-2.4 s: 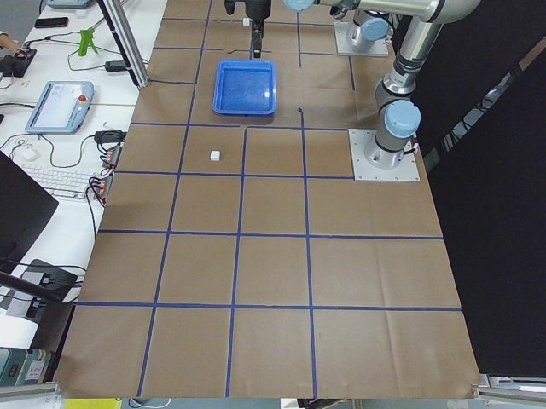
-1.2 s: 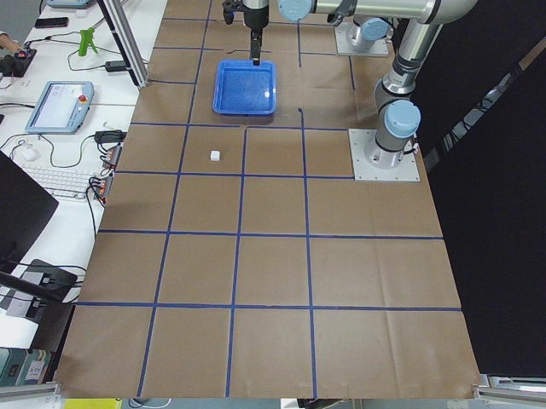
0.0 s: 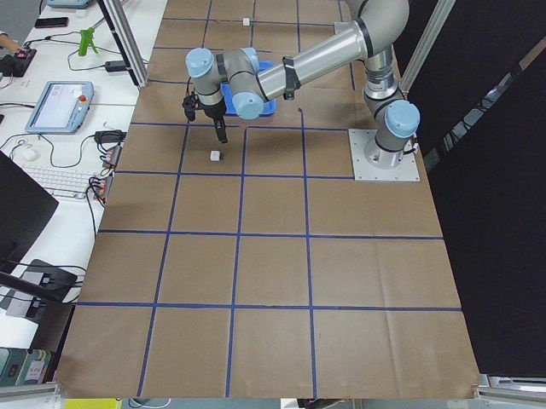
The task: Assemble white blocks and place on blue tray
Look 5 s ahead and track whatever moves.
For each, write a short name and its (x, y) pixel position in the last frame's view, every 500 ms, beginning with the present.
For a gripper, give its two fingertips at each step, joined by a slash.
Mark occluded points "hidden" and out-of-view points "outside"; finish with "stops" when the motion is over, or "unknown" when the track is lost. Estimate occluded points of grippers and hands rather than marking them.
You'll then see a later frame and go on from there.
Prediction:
white block: (215, 156) (215, 156) (215, 156) (215, 156) (216, 149) (222, 125) (227, 102) (236, 92) (248, 90) stops
robot's left gripper: (225, 141)/(222, 123) (215, 157)/(222, 140) (215, 163)/(222, 146) (213, 162)/(219, 146) (215, 159)/(218, 152) (211, 143)/(215, 137) (220, 107)/(227, 103) (238, 88)/(246, 87) (247, 92)/(254, 92) (245, 95)/(253, 94) (239, 89)/(258, 88)
robot's right gripper: outside outside outside (249, 6)/(232, 6) (251, 16)/(235, 16) (253, 20)/(237, 19) (254, 21)/(238, 20) (256, 24)/(242, 24) (255, 24)/(242, 24) (252, 25)/(243, 24) (250, 23)/(244, 23)

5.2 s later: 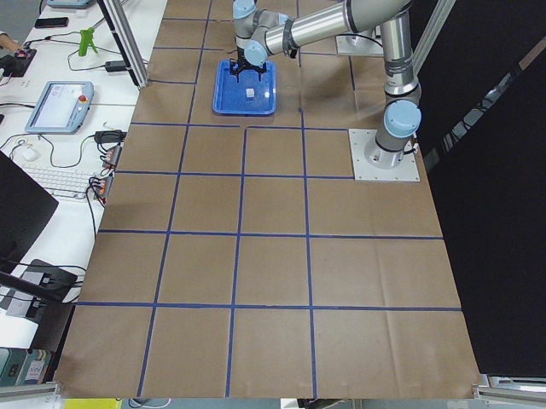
white block: hidden hidden (243, 19) (244, 32) (244, 53) (245, 73) (246, 77) (248, 80) (249, 83) stops
robot's left gripper: (240, 82)/(259, 80) (252, 57)/(274, 54) (257, 45)/(279, 39) (255, 53)/(268, 41) (260, 54)/(264, 37) (264, 53)/(265, 36) stops
robot's right gripper: (249, 19)/(243, 18) (249, 11)/(243, 11) (248, 18)/(241, 18) (247, 33)/(240, 33) (249, 55)/(241, 54) (250, 76)/(242, 75) (253, 84)/(245, 83) (254, 85)/(246, 85) (253, 86)/(246, 85) (253, 87)/(246, 87) (255, 90)/(248, 90)

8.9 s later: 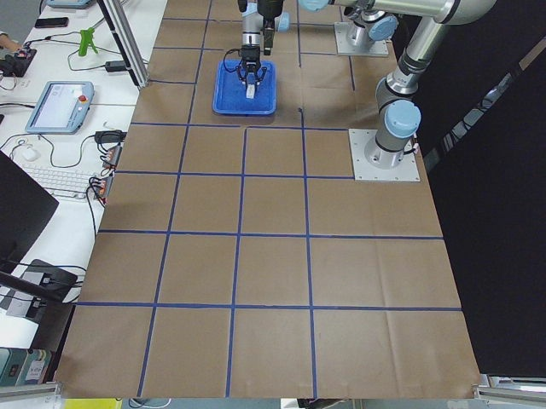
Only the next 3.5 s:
robot's right gripper: (256, 92)/(248, 92) (259, 90)/(243, 89) (253, 79)/(234, 76) (251, 58)/(233, 54) (255, 41)/(240, 34) (261, 24)/(254, 13) (265, 8)/outside outside

